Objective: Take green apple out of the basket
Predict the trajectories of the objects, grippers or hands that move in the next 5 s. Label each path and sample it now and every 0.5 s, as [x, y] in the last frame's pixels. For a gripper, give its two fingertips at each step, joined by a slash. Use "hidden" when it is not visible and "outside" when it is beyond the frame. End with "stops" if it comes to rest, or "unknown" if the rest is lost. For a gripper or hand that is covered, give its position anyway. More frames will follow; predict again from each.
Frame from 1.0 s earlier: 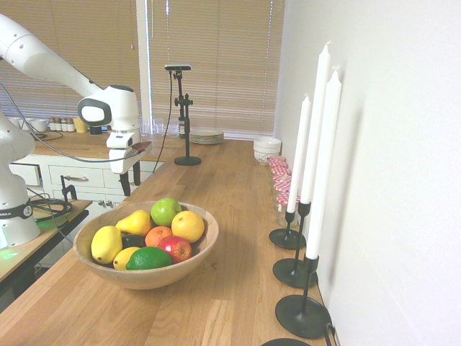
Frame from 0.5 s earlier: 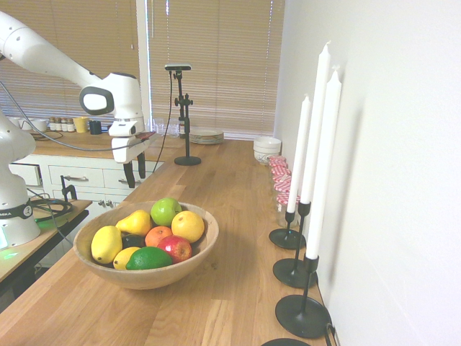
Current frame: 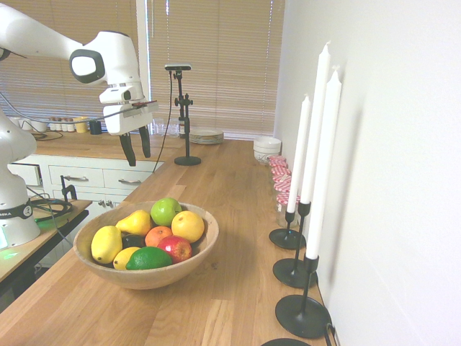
green apple: [166, 213] [166, 213] [166, 213] [166, 213] [167, 216] [167, 218] [164, 222] [166, 210] [182, 155] [186, 162] [186, 185]
robot gripper: [133, 165]/[148, 157] [142, 177]/[160, 167] [160, 189]/[176, 176] [155, 209]/[173, 193] [158, 219]/[174, 202] [160, 228]/[174, 210] [157, 231]/[171, 214] [158, 218]/[171, 201] [178, 158]/[185, 148] [182, 166]/[187, 156] [184, 190]/[187, 180]

